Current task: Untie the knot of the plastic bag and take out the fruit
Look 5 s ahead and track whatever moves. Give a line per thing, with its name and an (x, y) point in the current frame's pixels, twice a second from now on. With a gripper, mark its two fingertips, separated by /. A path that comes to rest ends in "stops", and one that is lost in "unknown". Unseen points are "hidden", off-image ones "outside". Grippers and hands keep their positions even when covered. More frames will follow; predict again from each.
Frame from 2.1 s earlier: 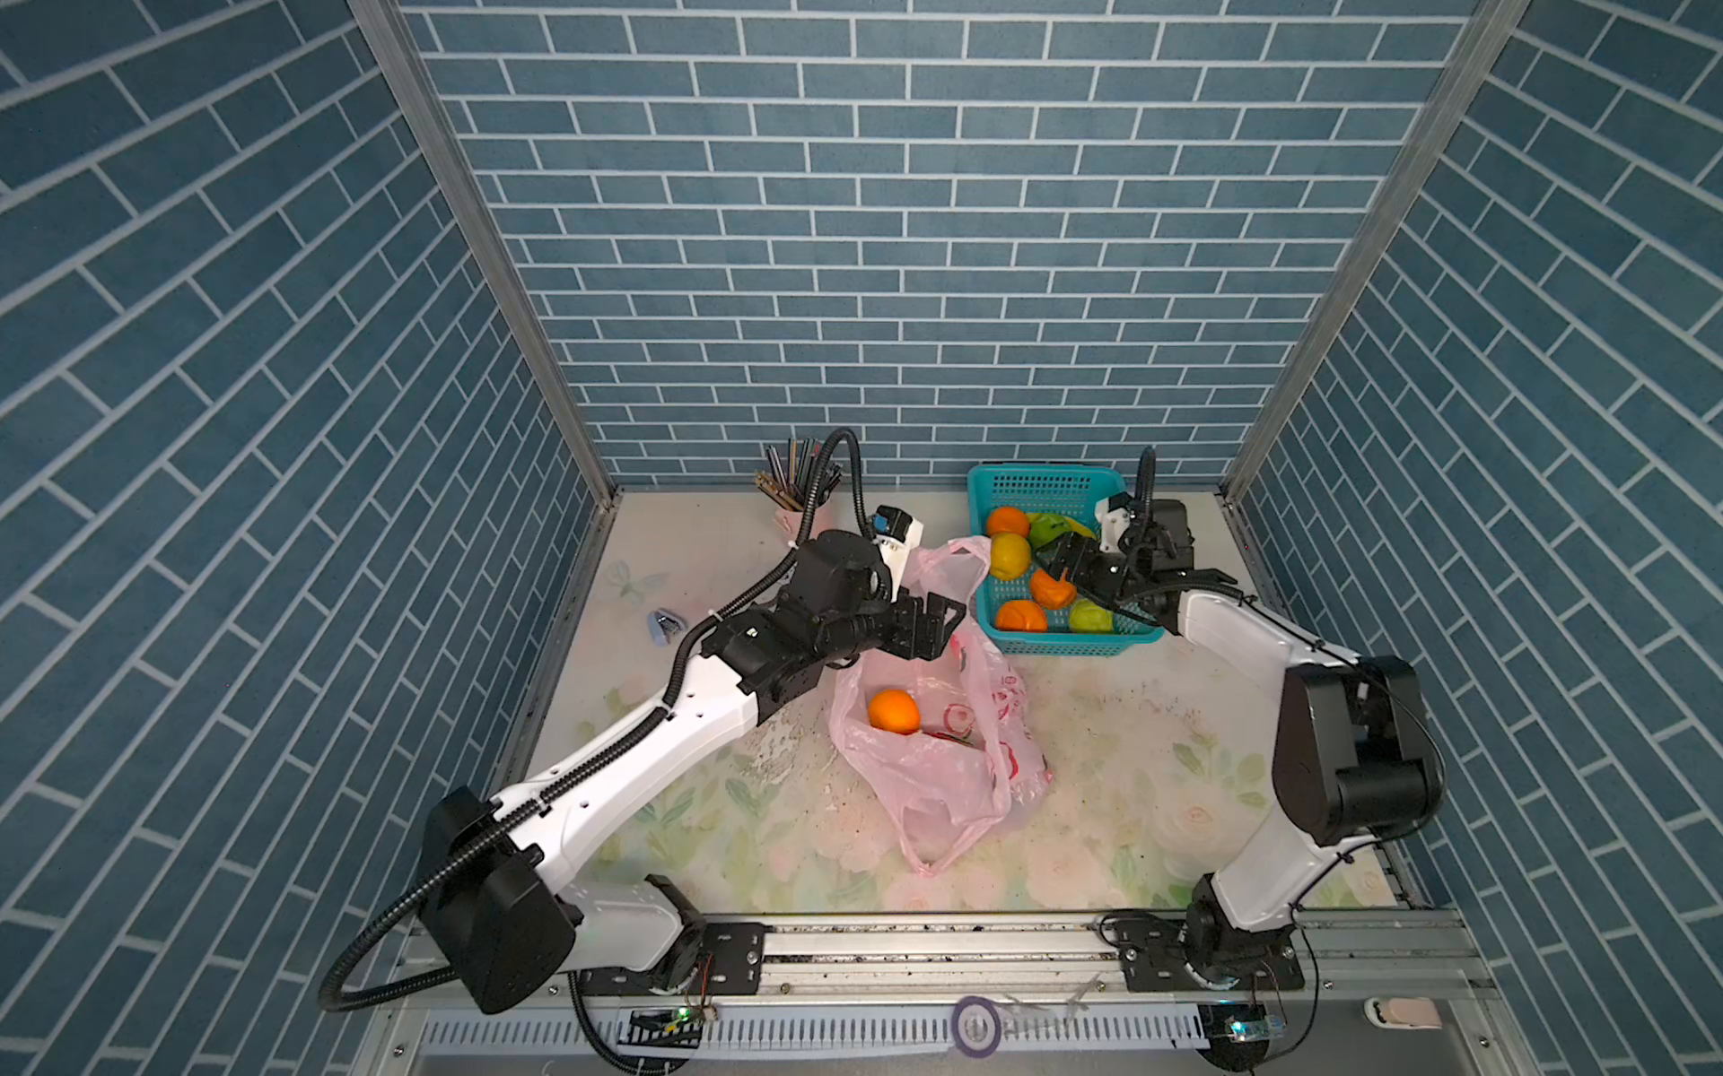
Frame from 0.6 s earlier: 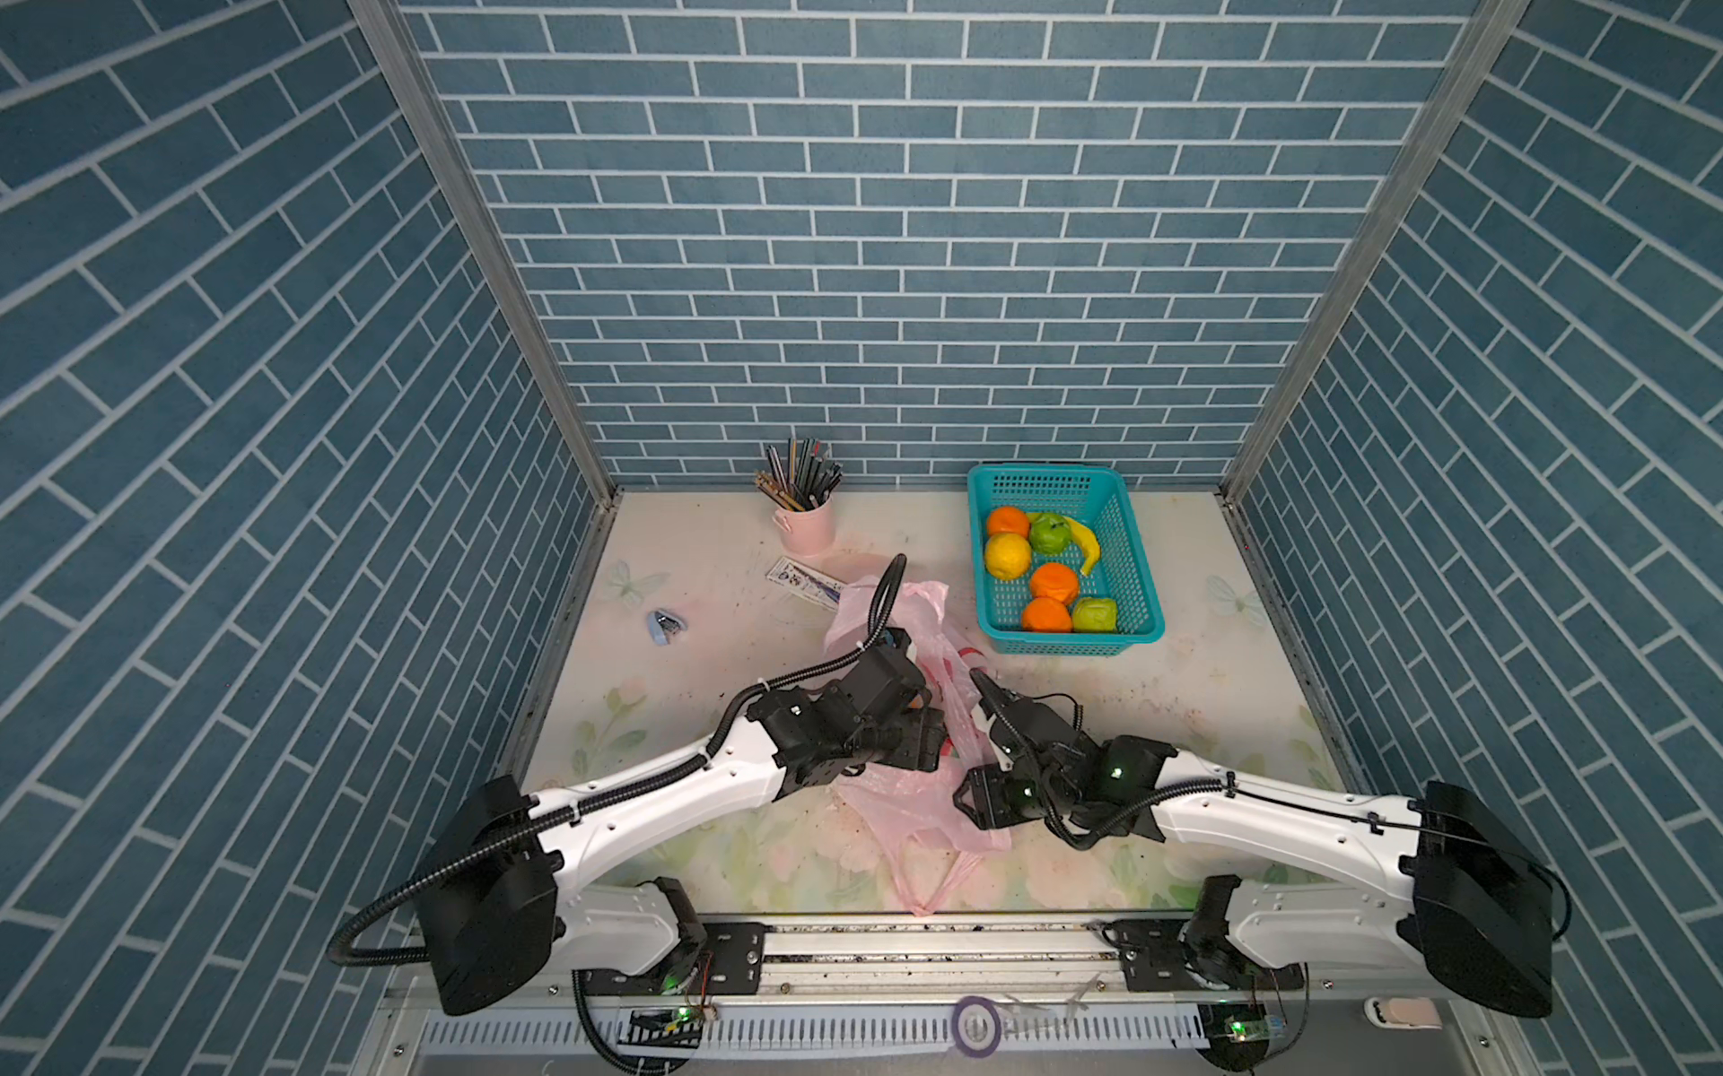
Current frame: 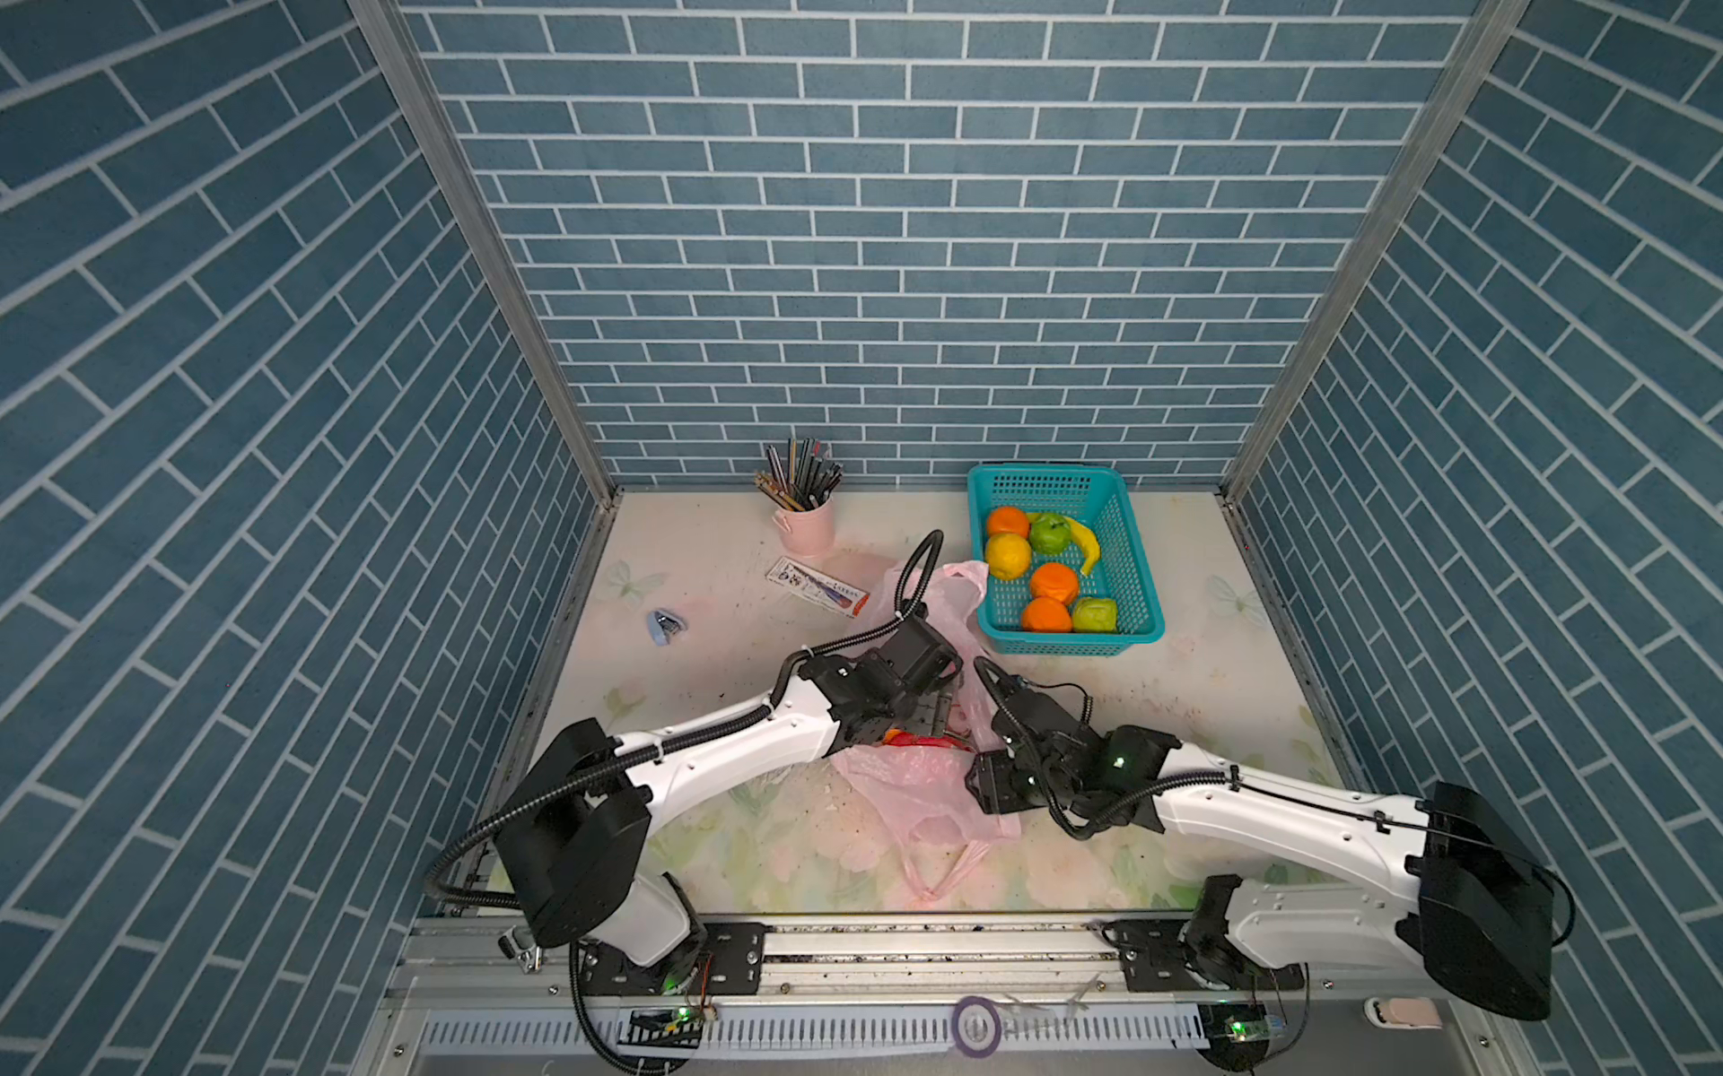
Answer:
orange: (894, 726) (888, 729) (886, 726) (894, 721) (926, 664) (950, 597) (996, 590) (1039, 578) (1049, 565) (1059, 552) (1061, 542)
robot's left gripper: (884, 685)/(940, 699) (863, 697)/(920, 712) (871, 708)/(914, 718) (880, 692)/(921, 700) (909, 649)/(947, 662) (944, 575)/(980, 607) (989, 565)/(1015, 617) (1031, 550)/(1054, 607) (1050, 557)/(1070, 613) (1020, 536)/(1057, 612) (953, 532)/(1008, 594)
robot's right gripper: (968, 781)/(1005, 776) (978, 758)/(1016, 757) (968, 735)/(1016, 736) (1010, 677)/(1061, 689) (1060, 620)/(1103, 644) (1064, 581)/(1098, 603) (1031, 575)/(1049, 586) (1026, 579)/(1030, 583) (1022, 576)/(1026, 580) (1027, 554)/(1034, 561) (1040, 516)/(1057, 529)

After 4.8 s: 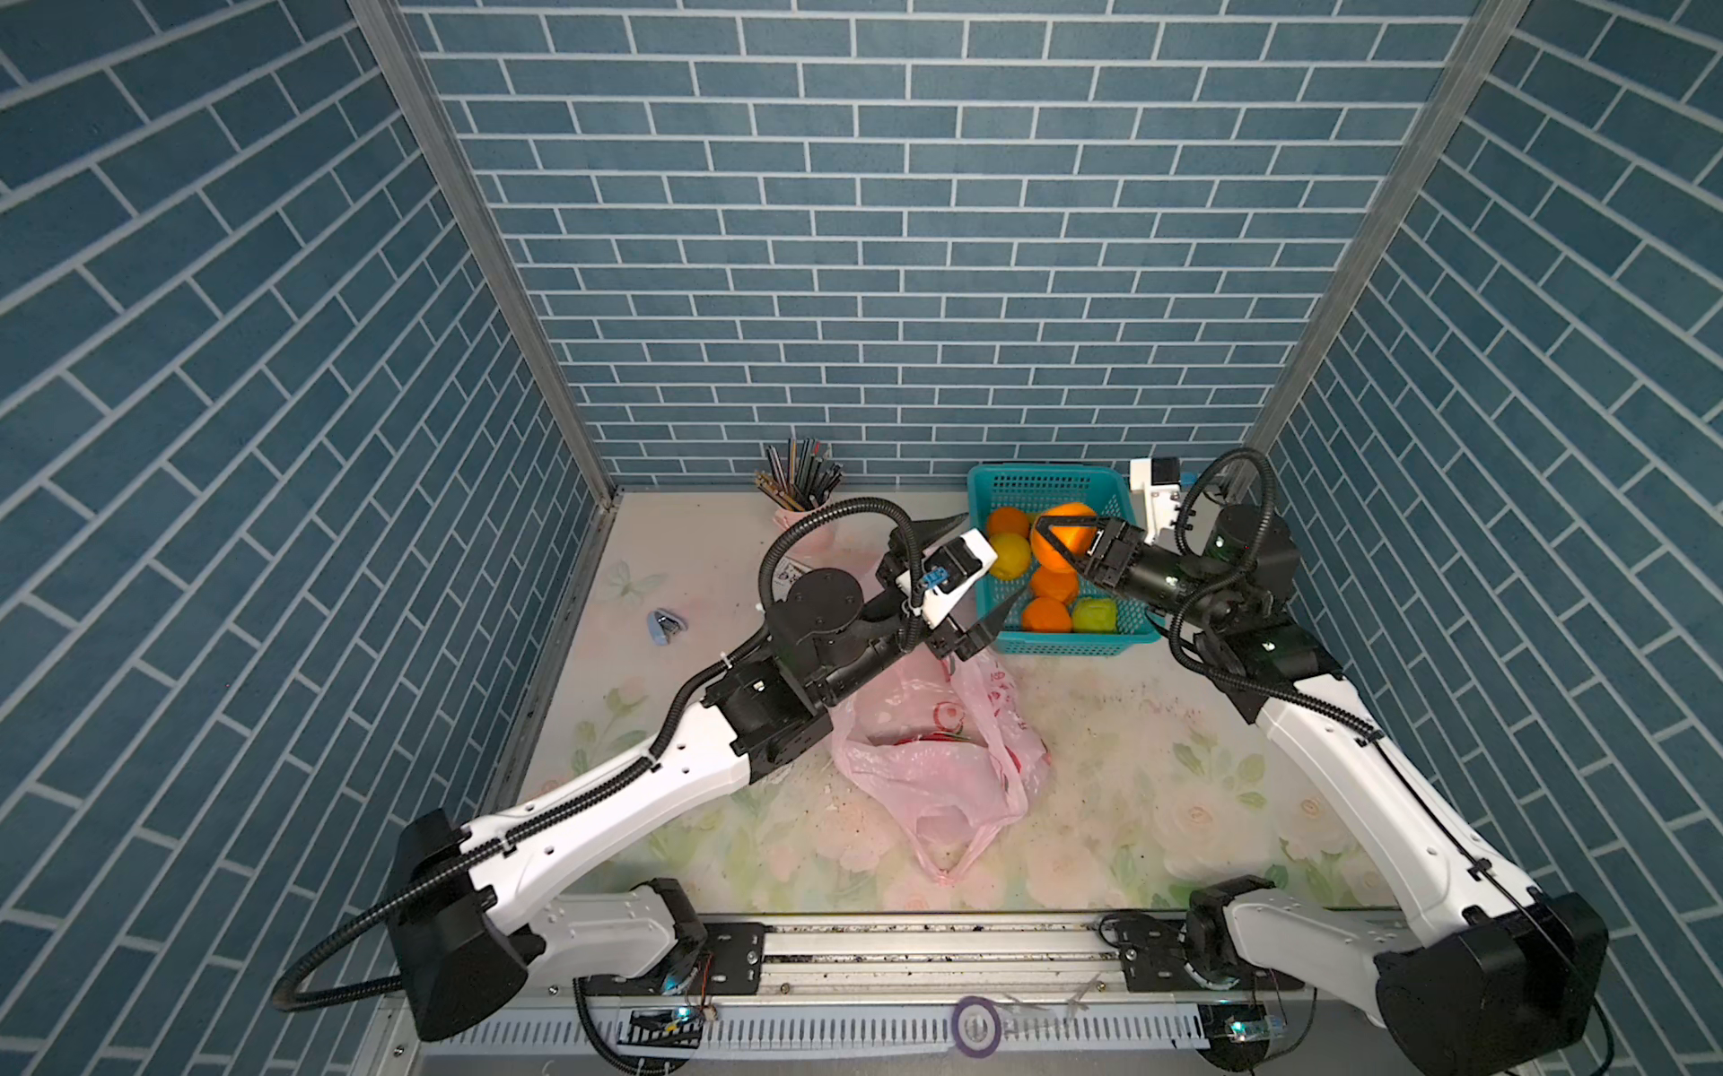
pink plastic bag: (937, 726) (937, 726) (937, 726) (937, 726) (937, 726) (937, 726) (935, 731) (927, 747) (914, 744) (888, 726) (861, 739)
orange: (1066, 538) (1053, 547) (1031, 566) (1011, 594) stops
red and green dragon fruit: (937, 753) (937, 753) (937, 753) (937, 753) (937, 753) (937, 753) (934, 754) (927, 759) (921, 753) (915, 731) (911, 725)
robot's left gripper: (970, 519)/(1023, 586) (936, 567)/(990, 624) (918, 605)/(972, 655) (908, 620)/(961, 669) (904, 623)/(958, 671) (904, 634)/(956, 674) (884, 712)/(913, 724) (886, 782)/(909, 790) (871, 820)/(906, 834) (864, 701)/(913, 718) (853, 726)/(896, 732)
robot's right gripper: (1041, 522)/(1054, 533) (1028, 531)/(1049, 544) (1006, 555)/(1030, 569) (986, 587)/(1012, 602) (982, 584)/(1020, 599) (1003, 537)/(1045, 550) (967, 720)/(1015, 729) (978, 801)/(1029, 804) (1001, 806)/(1029, 803) (959, 683)/(971, 678) (927, 668)/(959, 657)

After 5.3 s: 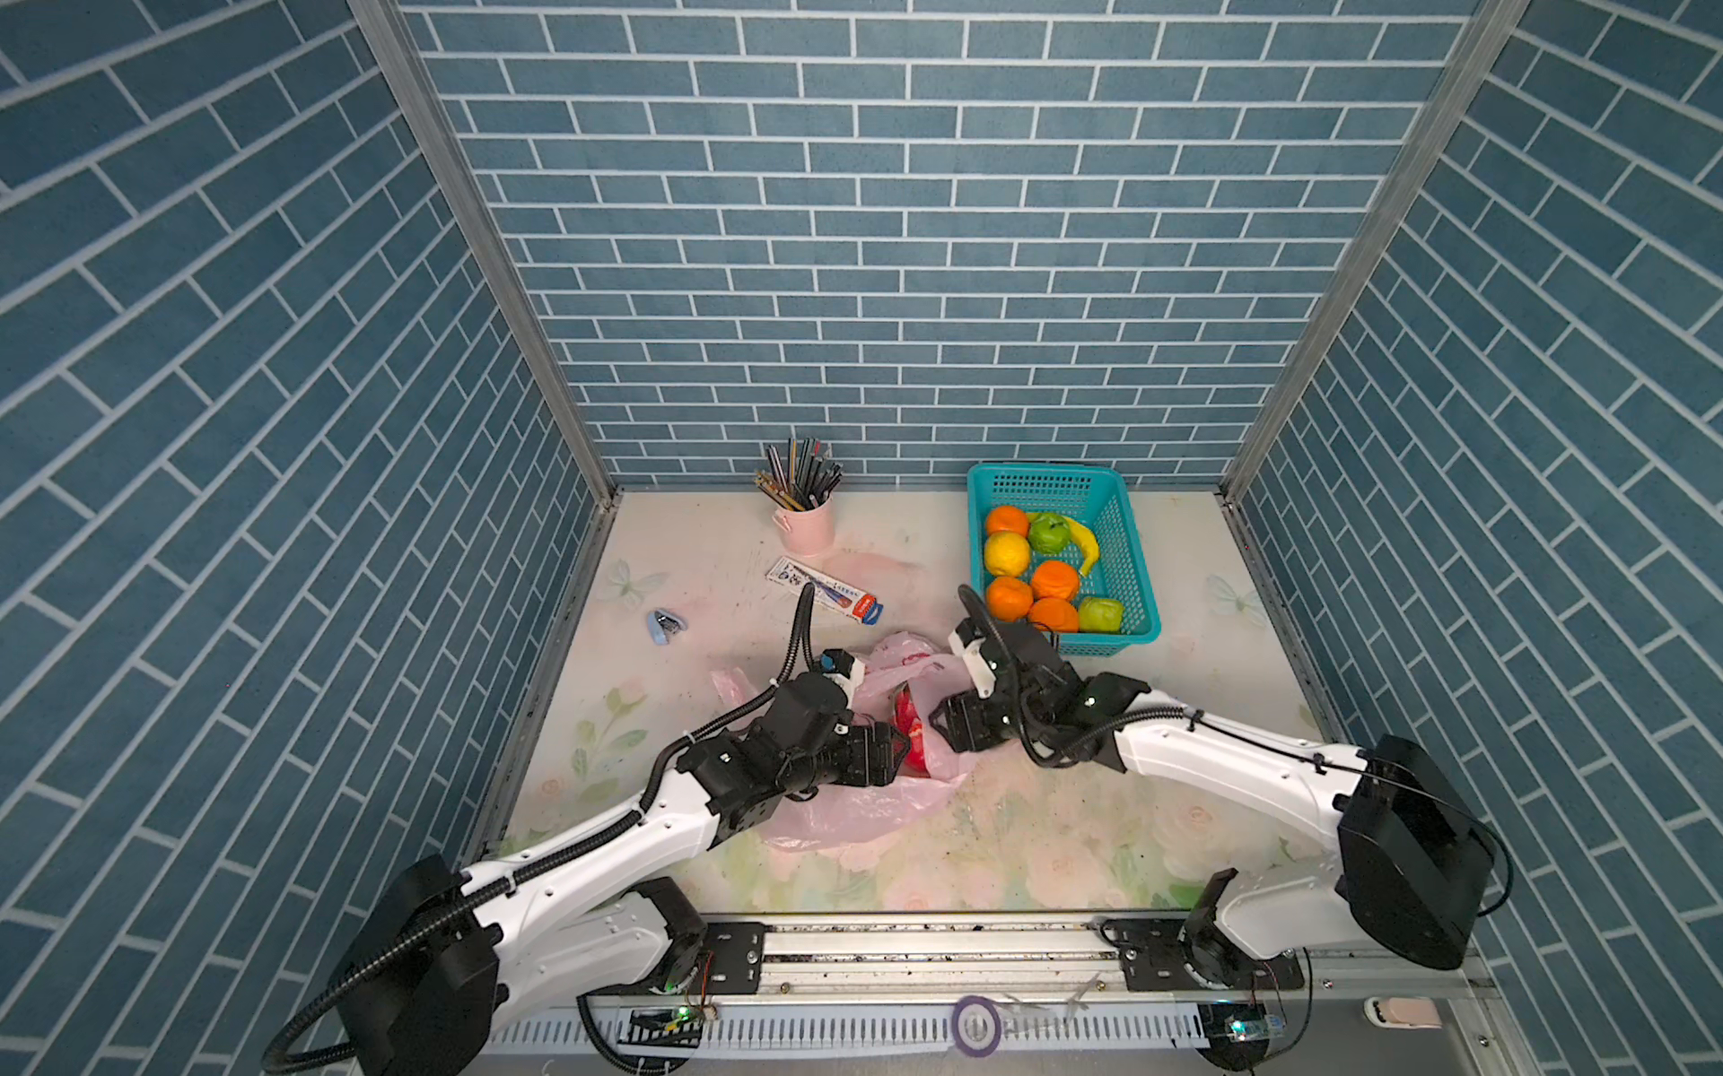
pink plastic bag: (856, 742) (862, 745) (868, 746) (874, 736) (882, 732) (885, 731) stops
robot's left gripper: (860, 742)/(909, 745) (864, 734)/(916, 732) (886, 733)/(937, 738) (902, 723)/(952, 729) (894, 729)/(947, 737) (899, 725)/(947, 735) (905, 717)/(952, 730) (906, 712)/(953, 726) (897, 720)/(944, 737) stops
robot's right gripper: (931, 719)/(970, 705) (970, 782)/(983, 777) (973, 767)/(980, 765) (975, 761)/(983, 760) (1014, 756)/(1021, 755) (1003, 751)/(1039, 750) (975, 690)/(1025, 692) (984, 697)/(1006, 698) (978, 692)/(1018, 694) (936, 660)/(980, 646) (923, 678)/(939, 674)

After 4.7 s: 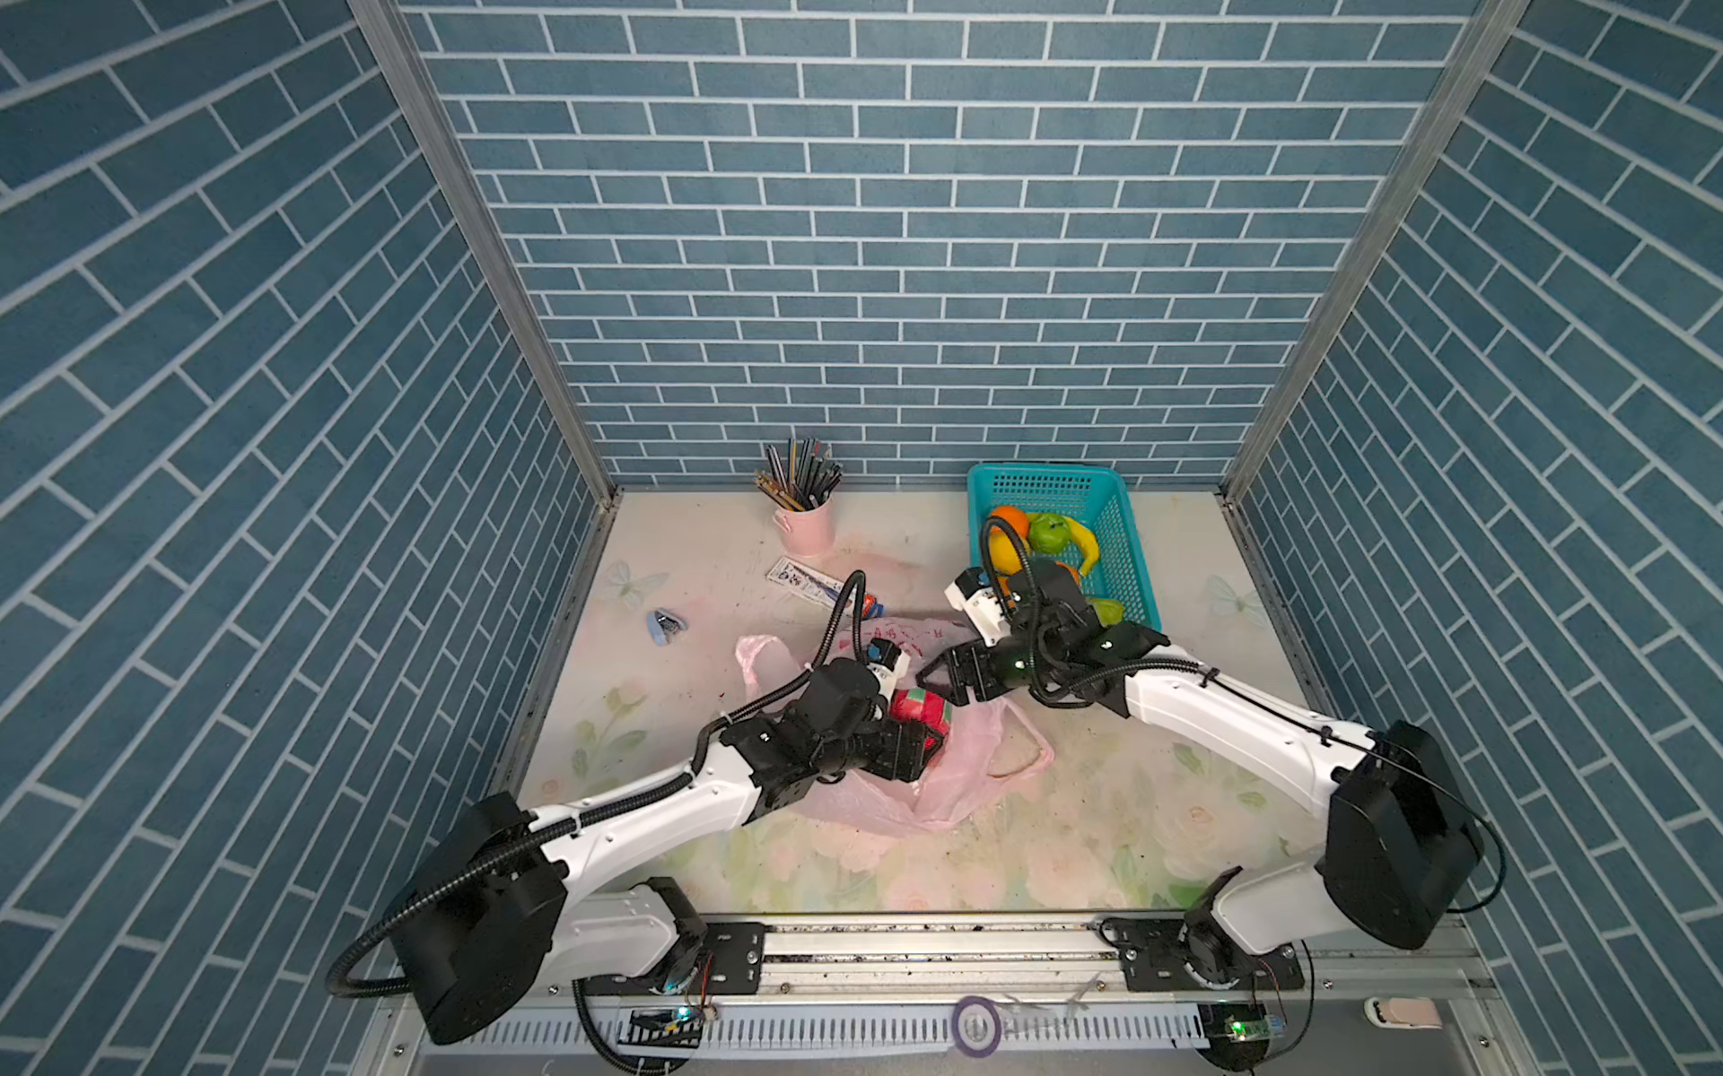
pink plastic bag: (888, 726) (899, 721) (915, 699) (888, 708) (885, 721) stops
red and green dragon fruit: (918, 724) (915, 716) (915, 697) (878, 653) (889, 596) (937, 545) (970, 532) (986, 518) (993, 516) (1023, 512) (1085, 506)
robot's left gripper: (894, 725)/(941, 741) (889, 727)/(936, 744) (887, 722)/(932, 743) (851, 682)/(900, 705) (859, 617)/(911, 645) (910, 558)/(960, 595) (950, 545)/(992, 590) (965, 537)/(1006, 580) (962, 531)/(1009, 578) (945, 522)/(996, 569) (911, 545)/(967, 590)
robot's right gripper: (918, 680)/(955, 666) (932, 662)/(942, 660) (928, 611)/(937, 611) (917, 643)/(926, 644) (960, 590)/(994, 599) (1003, 582)/(1026, 575) (984, 566)/(993, 547) (972, 549)/(977, 533) (979, 542)/(986, 530) (1007, 527)/(1018, 526) (1071, 496)/(1095, 520)

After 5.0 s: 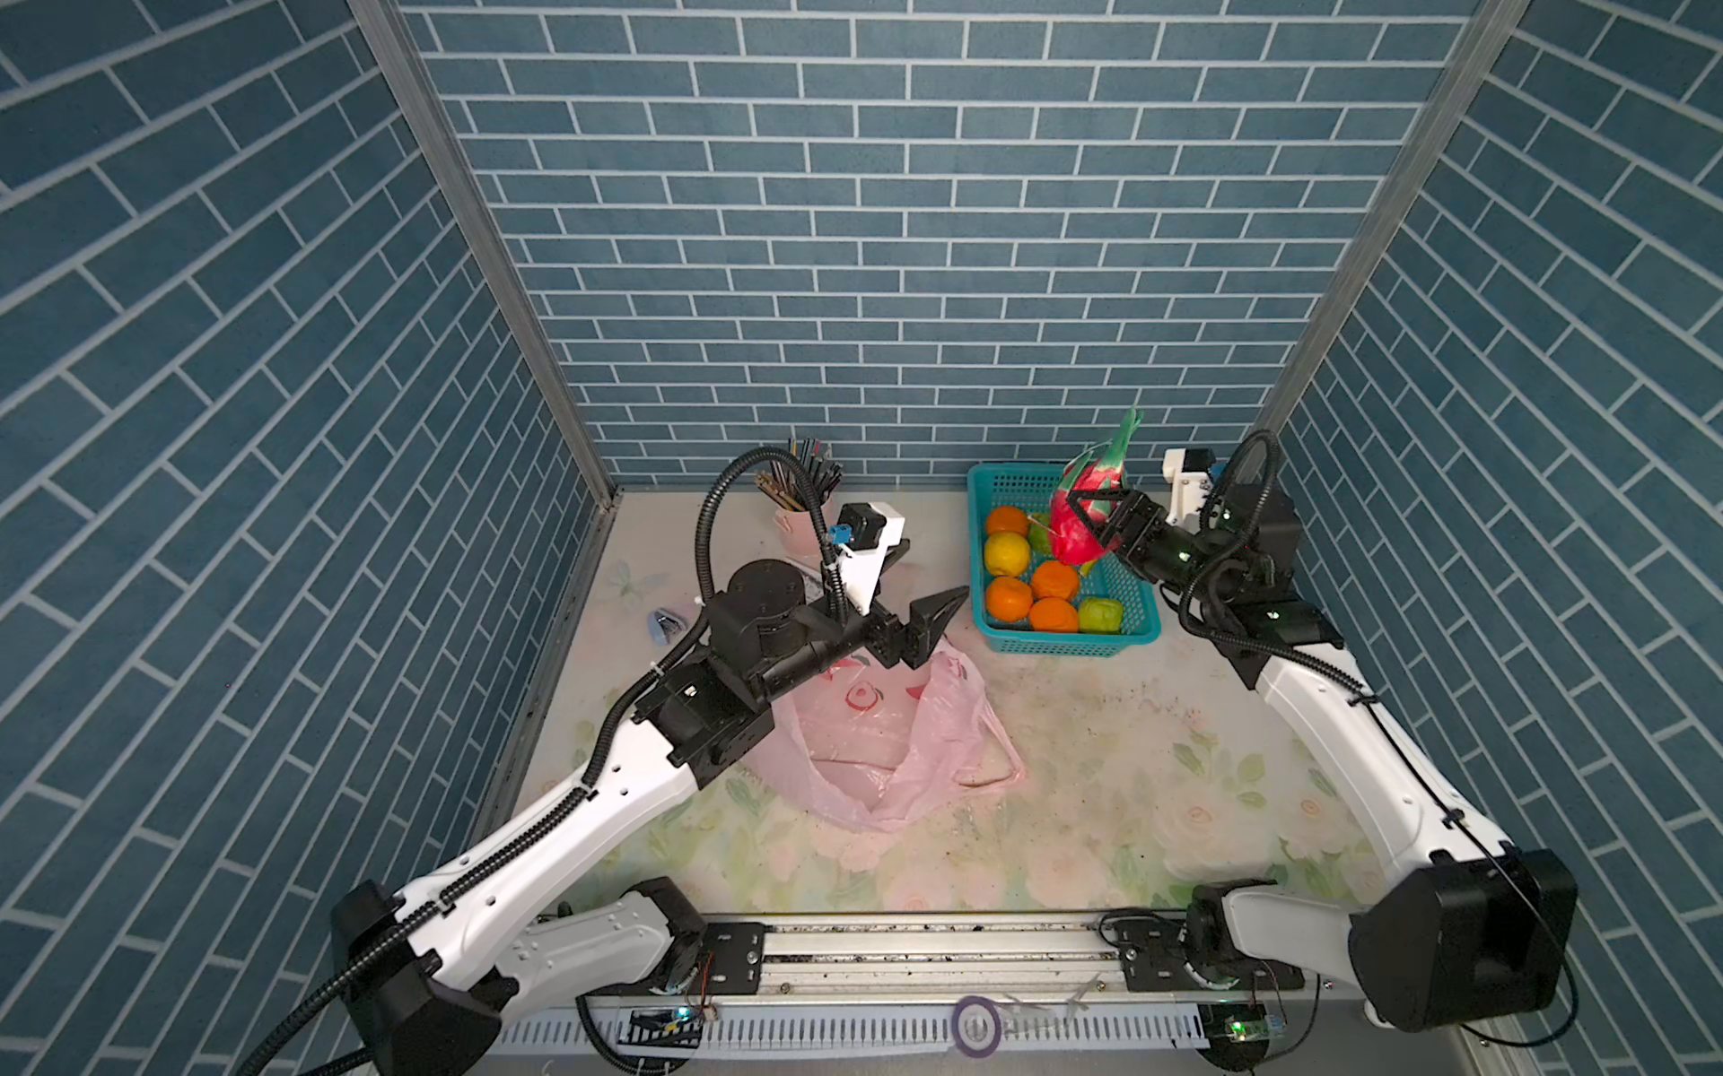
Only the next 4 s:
red and green dragon fruit: (1085, 506) (1094, 543) (1095, 561) stops
robot's left gripper: (911, 544)/(967, 590) (887, 575)/(943, 616) (874, 582)/(932, 622) (877, 585)/(935, 624) (842, 549)/(906, 577) (677, 508)/(746, 504) (633, 626)/(694, 609) (643, 641)/(705, 631) (696, 631)/(754, 634)
robot's right gripper: (1071, 496)/(1094, 520) (1074, 532)/(1117, 552) (1071, 553)/(1119, 559) (1068, 552)/(1123, 556) (1097, 501)/(1160, 507) (1182, 577)/(1252, 601) (1188, 663)/(1254, 692) (1156, 642)/(1222, 656) (1155, 635)/(1222, 647)

